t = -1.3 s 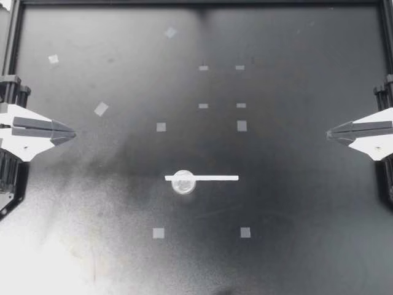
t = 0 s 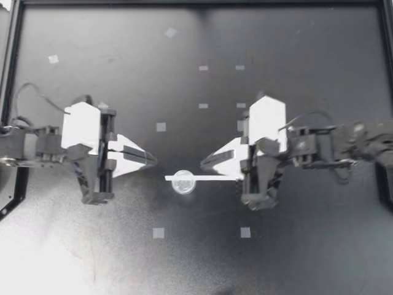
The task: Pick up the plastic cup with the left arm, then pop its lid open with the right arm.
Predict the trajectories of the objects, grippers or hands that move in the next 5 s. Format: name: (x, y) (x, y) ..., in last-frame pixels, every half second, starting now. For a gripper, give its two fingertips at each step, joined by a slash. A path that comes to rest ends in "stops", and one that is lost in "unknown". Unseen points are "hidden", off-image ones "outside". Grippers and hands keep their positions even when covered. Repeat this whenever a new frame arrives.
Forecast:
clear plastic cup: (184, 183) (184, 183) (184, 183) (183, 183) (183, 183) (185, 183) (185, 184) (186, 184) (186, 179) (185, 172) (185, 165)
clear plastic lid: (184, 182) (184, 182) (184, 182) (183, 182) (183, 182) (186, 182) (189, 184) (191, 183) (190, 178) (188, 170) (185, 163)
robot's left gripper: (149, 159)/(149, 159) (154, 152)/(155, 177) (160, 161)/(161, 187) (163, 162)/(164, 194) (170, 163)/(171, 196) (181, 166)/(182, 198) (183, 166)/(184, 199) (182, 173)/(183, 192) (182, 167)/(182, 184) (177, 153)/(177, 172) (180, 154)/(180, 173)
robot's right gripper: (209, 160)/(209, 160) (194, 173)/(194, 173) (189, 176)/(189, 176) (190, 178)/(190, 178) (192, 180)/(192, 180) (193, 180)/(193, 180) (197, 181)/(197, 181) (198, 181)/(198, 181) (209, 172)/(209, 172) (225, 165)/(222, 163) (206, 154)/(202, 153)

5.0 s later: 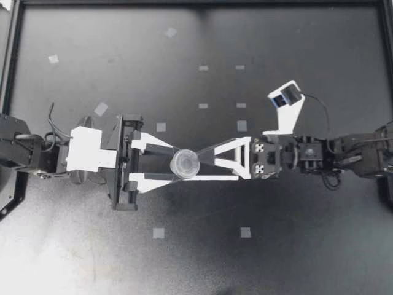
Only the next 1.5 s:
clear plastic lid: (185, 163) (175, 180) (167, 193) (167, 193)
robot's right gripper: (206, 154)/(202, 153) (268, 126)/(243, 121) (266, 127)/(244, 121) (264, 128)/(243, 122)

